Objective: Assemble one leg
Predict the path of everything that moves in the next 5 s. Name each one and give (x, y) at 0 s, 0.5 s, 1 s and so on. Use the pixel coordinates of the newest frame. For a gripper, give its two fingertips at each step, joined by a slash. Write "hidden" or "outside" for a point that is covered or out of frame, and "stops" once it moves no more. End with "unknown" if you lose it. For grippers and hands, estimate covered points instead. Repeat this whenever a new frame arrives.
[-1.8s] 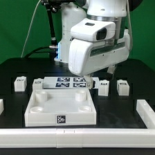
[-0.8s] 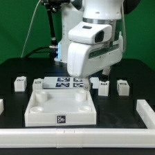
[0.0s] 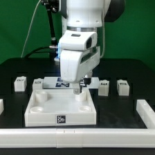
white square tabletop: (61, 107) (61, 107) (61, 107) (62, 107) (65, 108) (69, 108) (85, 111) (105, 113) (112, 115) stops
gripper: (78, 93)/(86, 85) (71, 93)/(72, 85) (66, 100)/(66, 91) (66, 99)/(67, 91) (66, 96)/(67, 95) (66, 96)/(67, 95) (88, 98)/(87, 97) (108, 103)/(108, 102) (112, 104)/(112, 103) (112, 106)/(111, 100) (113, 109)/(110, 98)

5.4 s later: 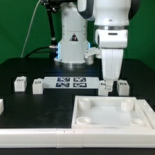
gripper: (110, 94)/(108, 86) (106, 82)/(107, 75) (101, 81)/(112, 76) (106, 81)/(126, 78) (113, 80)/(135, 79) (111, 80)/(132, 79) (112, 79)/(133, 78) (112, 79)/(133, 79) (113, 84)/(133, 83) (114, 87)/(134, 87) (117, 87)/(129, 87)

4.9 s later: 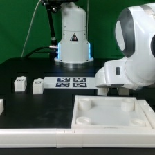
white table leg with tags: (123, 87) (123, 87) (123, 80) (125, 79) (129, 84) (132, 81) (135, 73) (137, 75) (139, 80) (138, 85) (136, 92)
gripper: (115, 88)/(131, 87) (119, 87)/(127, 87) (118, 83)/(127, 83) (120, 76)/(129, 76) (122, 83)/(132, 83) (125, 77)/(136, 76) (130, 70)/(140, 69) (130, 69)/(141, 68) (132, 78)/(143, 77) (129, 78)/(141, 77) (128, 88)/(141, 87)

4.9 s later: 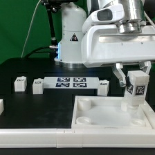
white table leg with tags: (136, 90) (137, 100) (141, 103) (142, 105) (142, 107) stops
gripper: (128, 86)/(141, 85) (129, 95)/(142, 94) (133, 99)/(145, 97) (134, 102)/(146, 101) (129, 103)/(151, 100) (125, 101)/(152, 98) (125, 93)/(154, 90) (130, 93)/outside (130, 94)/outside (123, 103)/(151, 96) (129, 101)/(148, 97)

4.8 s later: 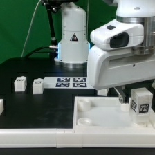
gripper: (125, 102)/(153, 96) (133, 100)/(146, 98) (135, 99)/(150, 100) (137, 98)/(150, 102) (132, 96)/outside (128, 98)/outside (133, 101)/outside (139, 99)/outside (136, 100)/(149, 97) (135, 100)/(150, 101) (136, 100)/(149, 103)

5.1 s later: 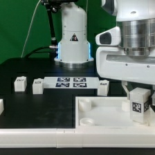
gripper: (136, 100)/(149, 103) (131, 100)/outside (127, 104)/outside (129, 105)/(149, 99) (133, 103)/(146, 100) (134, 102)/(148, 103) (135, 102)/(148, 105) (127, 102)/outside (128, 104)/outside (130, 105)/(152, 100) (135, 104)/(148, 102)

